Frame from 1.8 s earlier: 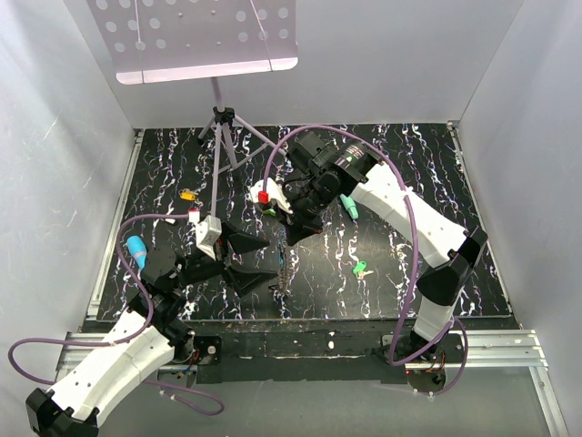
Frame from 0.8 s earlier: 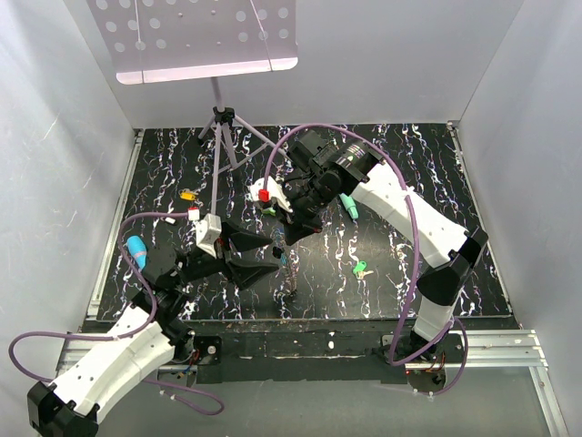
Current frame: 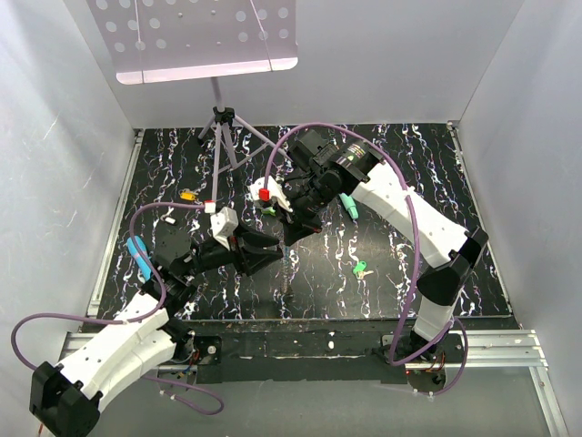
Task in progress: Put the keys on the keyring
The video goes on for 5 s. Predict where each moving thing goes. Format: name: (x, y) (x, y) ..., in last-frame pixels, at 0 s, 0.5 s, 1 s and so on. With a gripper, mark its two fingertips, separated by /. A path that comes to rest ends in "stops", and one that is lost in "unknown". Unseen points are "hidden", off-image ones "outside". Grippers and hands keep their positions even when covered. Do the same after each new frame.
keyring with chain and blue key: (286, 259) (285, 259) (276, 261) (275, 257) (275, 255) (275, 254) (273, 254) (270, 255) (273, 256) (277, 259) (277, 260)
robot's left gripper: (279, 241)/(283, 252) (282, 244)/(283, 246) (274, 246)/(275, 248) (270, 243)/(270, 245) (269, 244)/(269, 246) (270, 243)/(271, 245) (268, 241)/(269, 243) (266, 235)/(267, 240) (264, 234)/(267, 243) (266, 241)/(270, 250) (273, 241)/(275, 248)
robot's right gripper: (286, 245)/(286, 245) (285, 245)/(285, 245) (289, 234)/(286, 225) (302, 248)/(295, 236) (283, 249)/(278, 240) (276, 250)/(273, 244) (272, 245)/(270, 242) (269, 239)/(269, 239) (273, 244)/(273, 244) (278, 246)/(278, 246) (279, 248)/(279, 248)

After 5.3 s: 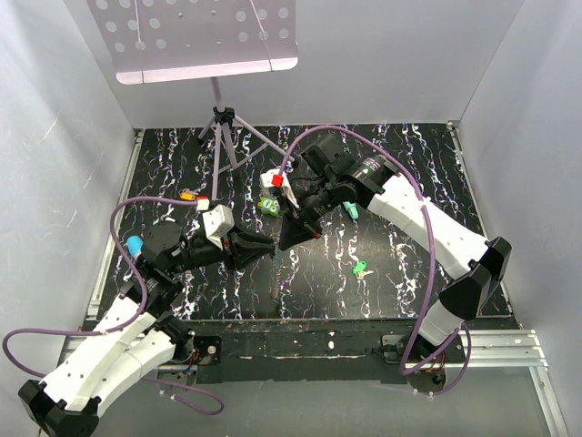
keyring with chain and blue key: (276, 259) (278, 257) (276, 259) (270, 242) (266, 246) (268, 240) (268, 237) (269, 247) (273, 254) (276, 257) (277, 257)
robot's left gripper: (273, 241)/(275, 246) (276, 244)/(276, 246) (272, 247)/(273, 248) (264, 227)/(264, 228) (261, 225)/(262, 227) (260, 223)/(260, 224) (260, 223)/(260, 224) (258, 222)/(259, 226) (254, 221)/(265, 244) (267, 232)/(274, 249) (271, 236)/(274, 245)
robot's right gripper: (279, 248)/(279, 248) (279, 249)/(279, 249) (281, 252)/(278, 245) (285, 236)/(280, 225) (274, 230)/(269, 220) (269, 232)/(266, 225) (266, 232)/(263, 225) (262, 228)/(262, 228) (275, 238)/(275, 238) (277, 242)/(277, 242) (276, 245)/(276, 245)

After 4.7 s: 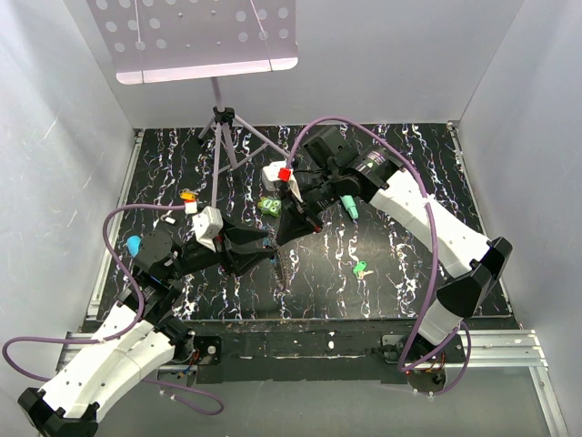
keyring with chain and blue key: (276, 258) (278, 257) (278, 259) (278, 259) (277, 259) (274, 267) (270, 277) (272, 276) (273, 275) (274, 269) (273, 259)
robot's left gripper: (268, 233)/(274, 248) (273, 239)/(275, 245) (276, 243)/(276, 245) (275, 242)/(276, 247) (275, 243)/(276, 245) (273, 249)/(273, 251) (269, 264)/(269, 266) (270, 268)/(270, 270) (269, 269)/(269, 271) (272, 256)/(272, 258) (269, 251)/(269, 252)
robot's right gripper: (276, 243)/(276, 243) (276, 245)/(276, 245) (277, 245)/(277, 245) (276, 246)/(276, 246) (276, 247)/(276, 247) (277, 254)/(273, 246) (307, 250)/(299, 235) (311, 262)/(301, 247) (312, 264)/(300, 249) (314, 265)/(305, 252) (336, 257)/(334, 242)

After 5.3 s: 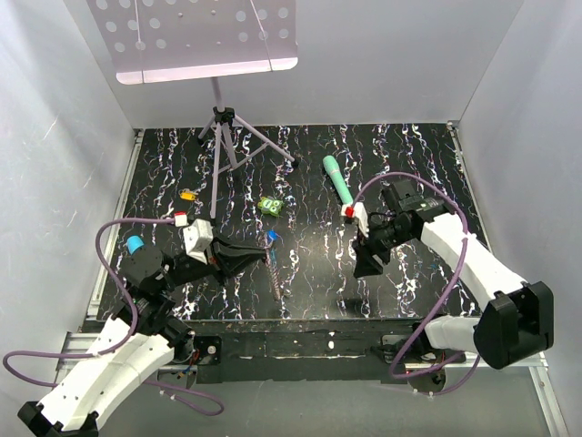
keyring with chain and blue key: (272, 259) (266, 272) (270, 269) (268, 271) (267, 271) (268, 269) (268, 270) (267, 270) (267, 270) (271, 258) (278, 239)
green-headed key: hidden (361, 269) (361, 269) (361, 269) (361, 269) (361, 269) (361, 269) (361, 269) (360, 269) (335, 209) (323, 210)
robot's left gripper: (266, 249)/(266, 251) (264, 254)/(264, 256) (264, 255)/(265, 257) (264, 256)/(264, 258) (263, 256)/(264, 258) (263, 256)/(264, 258) (263, 256)/(264, 258) (263, 256)/(264, 258) (262, 256)/(263, 257) (268, 238)/(269, 240) (274, 215)/(274, 217)
robot's right gripper: (354, 275)/(356, 261) (355, 264)/(360, 260) (355, 264)/(360, 262) (355, 267)/(359, 265) (353, 270)/(356, 268) (353, 271)/(355, 269) (353, 271)/(355, 270) (354, 271)/(355, 270) (354, 269)/(354, 269) (338, 199)/(338, 199) (324, 207)/(324, 207)

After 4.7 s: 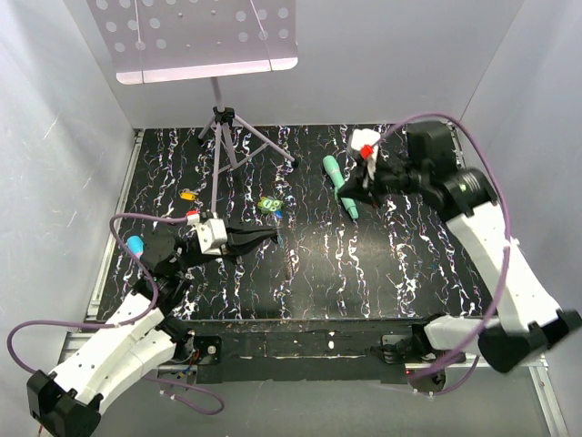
green-headed key: (336, 197) (313, 221) (304, 225) (297, 226) (291, 227) (288, 227) (286, 226) (286, 225) stops
robot's left gripper: (276, 228)/(276, 230) (274, 213)/(274, 215) stops
robot's right gripper: (337, 193)/(337, 193) (313, 212)/(313, 212) (302, 218)/(302, 218) (298, 218)/(298, 218) (292, 221)/(292, 221) (288, 223)/(288, 223) (286, 221)/(286, 221) stops

